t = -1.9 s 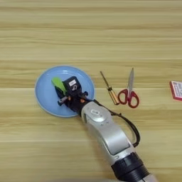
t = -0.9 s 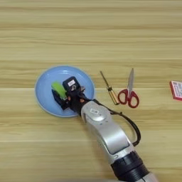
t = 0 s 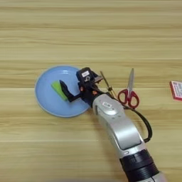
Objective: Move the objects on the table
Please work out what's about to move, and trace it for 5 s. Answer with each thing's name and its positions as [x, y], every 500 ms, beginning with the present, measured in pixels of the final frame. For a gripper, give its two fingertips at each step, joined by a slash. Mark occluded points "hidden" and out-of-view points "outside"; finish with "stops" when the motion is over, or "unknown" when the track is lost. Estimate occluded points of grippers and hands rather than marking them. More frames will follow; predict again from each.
red and white box: [178, 90] [178, 90] [178, 90] [178, 90] [178, 90] [178, 90] [178, 90] [175, 89] [172, 89] [166, 86] [154, 77]
black two-finger gripper: [60, 80]/[83, 71] [76, 75]/[100, 67] [97, 70]/[122, 65] [125, 69]/[151, 67] [149, 72]/[174, 73] [160, 79]/[181, 79] [163, 84]/[181, 85] [164, 84]/[180, 85] [164, 85]/[178, 85] [158, 82]/[171, 82] [146, 73]/[159, 73]

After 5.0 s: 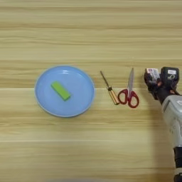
red and white box: [154, 77] [129, 69] [99, 67] [81, 72] [77, 79] [76, 81] [78, 85] stops
black two-finger gripper: [146, 73]/[159, 73] [121, 65]/[134, 65] [92, 64]/[104, 62] [74, 70]/[85, 67] [70, 78]/[81, 74] [68, 79]/[81, 75] [65, 76]/[86, 70] [74, 71]/[98, 66] [97, 67]/[123, 63] [120, 74]/[146, 72] [119, 81]/[144, 78]

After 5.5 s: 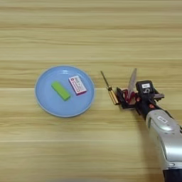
red-handled scissors: [130, 92] [130, 92] [130, 92] [134, 92] [140, 90] [142, 90] stops
black two-finger gripper: [117, 88]/[143, 84] [113, 88]/[139, 84] [111, 89]/[137, 85] [118, 91]/[144, 88] [127, 91]/[152, 88] [123, 88]/[149, 84] [112, 83]/[138, 77] [90, 80]/[115, 70] [60, 86]/[83, 72] [47, 94]/[69, 78] [46, 98]/[68, 83]

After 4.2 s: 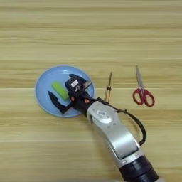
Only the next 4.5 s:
green rectangular block: [61, 91] [61, 91] [61, 91] [62, 90] [63, 90] [63, 90] [63, 91] [63, 90] [69, 85] [76, 80]
red and white box: [78, 85] [78, 85] [78, 85] [80, 84] [82, 84] [83, 84] [86, 83] [89, 84] [91, 83] [94, 83]
blue round plate: [65, 91] [65, 91] [65, 91] [66, 91] [67, 91] [68, 90] [71, 89] [74, 88] [77, 89] [80, 89]
black two-finger gripper: [48, 91]/[70, 75] [47, 96]/[68, 80] [47, 98]/[68, 83] [47, 97]/[68, 82] [48, 97]/[67, 82] [50, 95]/[66, 84] [53, 93]/[64, 85] [57, 90]/[65, 85] [63, 85]/[72, 81] [70, 80]/[78, 77]

